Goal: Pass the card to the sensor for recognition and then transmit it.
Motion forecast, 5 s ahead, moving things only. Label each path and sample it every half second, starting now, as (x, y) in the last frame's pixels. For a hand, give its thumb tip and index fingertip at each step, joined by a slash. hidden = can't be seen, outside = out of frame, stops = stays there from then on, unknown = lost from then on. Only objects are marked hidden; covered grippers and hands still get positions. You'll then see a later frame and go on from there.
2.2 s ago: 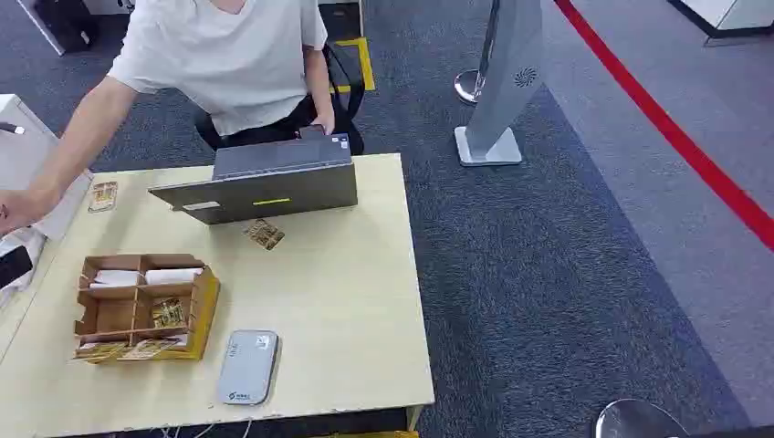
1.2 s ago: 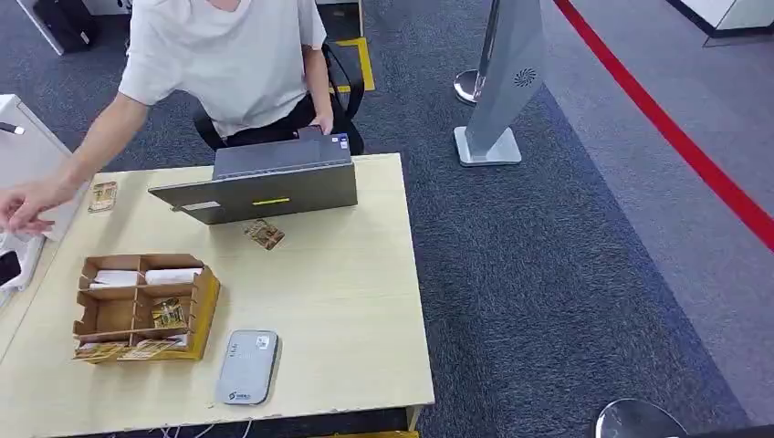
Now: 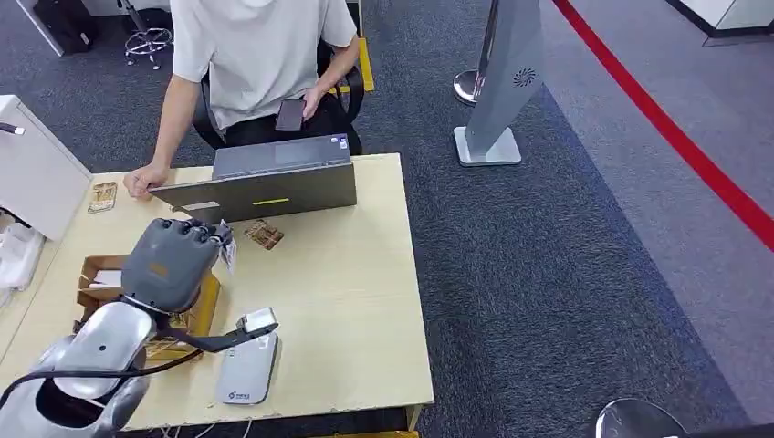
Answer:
white card: (226, 248) (234, 272) (242, 296) (240, 316) (226, 334) (218, 355) (219, 372) (217, 380) (211, 370) (199, 313) (185, 253)
robot hand: (223, 248)/(227, 235) (231, 269)/(239, 257) (240, 291)/(251, 278) (239, 309)/(251, 296) (224, 325)/(234, 312) (215, 346)/(224, 335) (217, 364)/(226, 353) (215, 372)/(224, 361) (208, 364)/(218, 353) (197, 313)/(206, 301) (183, 258)/(190, 246)
human hand on the left: (144, 192)/(131, 195) (144, 192)/(131, 195) (144, 192)/(132, 196) (144, 192)/(132, 196) (144, 192)/(132, 196) (145, 192)/(133, 196) (145, 192)/(133, 196) (145, 192)/(133, 196) (145, 192)/(133, 196) (144, 192)/(132, 195) (134, 175)/(124, 177)

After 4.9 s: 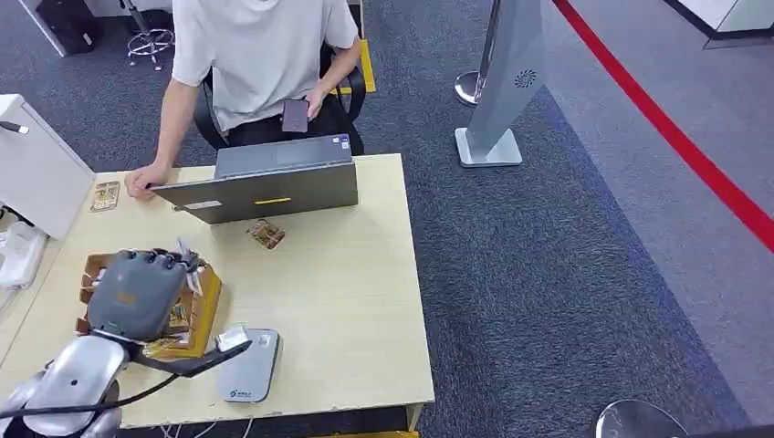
white card: (190, 267) (125, 196) (41, 172) (53, 184) (126, 198) (147, 199) stops
robot hand: (189, 272)/(196, 260) (119, 202)/(124, 189) (32, 171)/(37, 142) (28, 198)/(32, 145) (75, 246)/(75, 169) (115, 354)/(111, 276) (124, 389)/(115, 314) (126, 402)/(110, 329) (145, 371)/(131, 301) (156, 361)/(144, 292) (161, 365)/(151, 296)
human hand on the left: (144, 191)/(132, 195) (98, 147)/(102, 164) (34, 153)/(37, 157) (47, 174)/(43, 170) (120, 193)/(114, 203) (151, 194)/(140, 207) (163, 194)/(154, 206) (173, 195)/(168, 206) (192, 150)/(189, 161) (212, 132)/(210, 143) (232, 133)/(232, 143)

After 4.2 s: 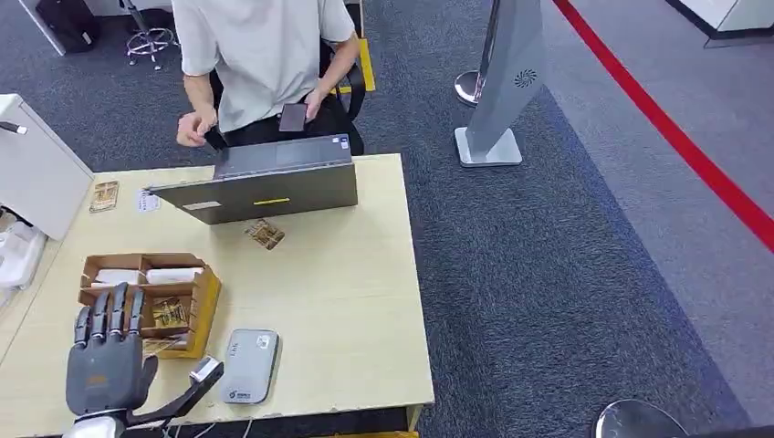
robot hand: (152, 358)/(139, 289) (158, 363)/(147, 293) (163, 367)/(154, 297) (168, 371)/(162, 301) (160, 372)/(153, 302) (157, 372)/(150, 302) (152, 372)/(146, 301) (148, 373)/(141, 301) (143, 368)/(135, 298) (140, 361)/(133, 289) (141, 360)/(134, 290)
human hand on the left: (200, 132)/(197, 143) (220, 132)/(219, 143) (241, 133)/(241, 143) (261, 133)/(262, 143) stops
human hand on the right: (305, 102)/(305, 122) (305, 108)/(306, 127) (305, 115)/(307, 132) (305, 121)/(308, 137) stops

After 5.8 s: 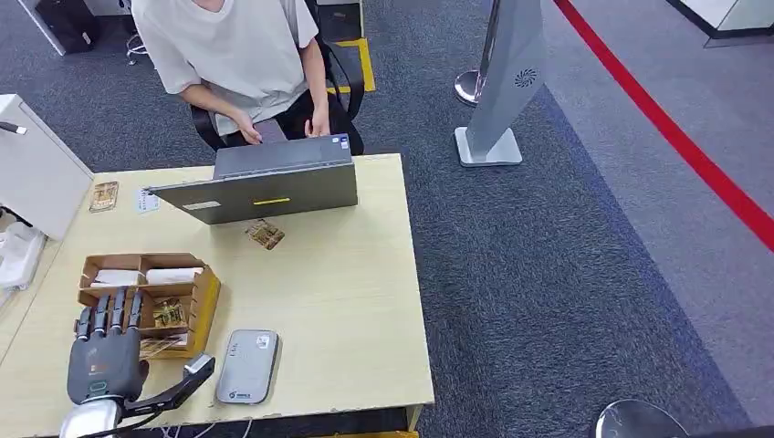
gold patterned card: (148, 350) (148, 350) (148, 349) (151, 347) (154, 344) (157, 341) (160, 338) (161, 336) hidden hidden hidden
yellow cardboard box with compartments: (146, 307) (146, 307) (147, 307) (148, 306) (149, 305) (150, 303) (150, 301) (151, 297) (152, 293) (153, 291) (154, 285)
robot hand: (144, 362)/(138, 292) (149, 358)/(141, 290) (151, 356)/(143, 288) (156, 354)/(148, 285) (163, 350)/(156, 284) (170, 347)/(164, 281) (174, 344)/(167, 278) (172, 335)/(167, 288) (170, 325)/(171, 307) (158, 301)/(161, 284) (122, 239)/(124, 223)
human hand on the right: (306, 123)/(312, 138) (306, 123)/(311, 138) (304, 123)/(306, 136) (304, 123)/(306, 136) (304, 123)/(306, 136) (304, 123)/(306, 136) (304, 123)/(306, 137) (304, 123)/(307, 137) (301, 122)/(305, 135) (265, 123)/(270, 134) (187, 131)/(190, 142)

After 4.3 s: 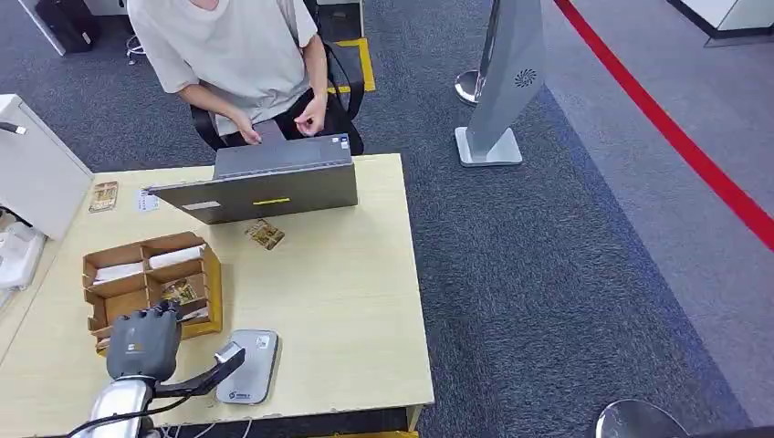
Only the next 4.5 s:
gold patterned card: hidden hidden hidden (82, 149) hidden hidden hidden (100, 316) (137, 335) (135, 346)
yellow cardboard box with compartments: (152, 293) (153, 287) (154, 282) (155, 277) (153, 279) (149, 284) (140, 296) (131, 309) (143, 302) (141, 304)
robot hand: (173, 325)/(175, 309) (136, 264)/(139, 248) (99, 202)/(102, 187) (64, 161)/(66, 146) (33, 202)/(31, 184) (14, 227)/(11, 207) outside outside outside outside
human hand on the left: (259, 136)/(258, 144) (256, 137)/(252, 145) (253, 138)/(247, 146) (250, 139)/(243, 146) (250, 139)/(243, 146) (249, 140)/(242, 147) (245, 141)/(238, 148) (241, 142)/(235, 149) (252, 139)/(246, 148) (253, 140)/(246, 149)
human hand on the right: (296, 120)/(301, 131) (219, 128)/(222, 138) (141, 136)/(143, 146) (83, 151)/(85, 162) (102, 193)/(111, 211) (115, 229)/(125, 252) (118, 257)/(119, 283) (121, 284)/(114, 315) (137, 319)/(132, 330) (146, 325)/(139, 338)

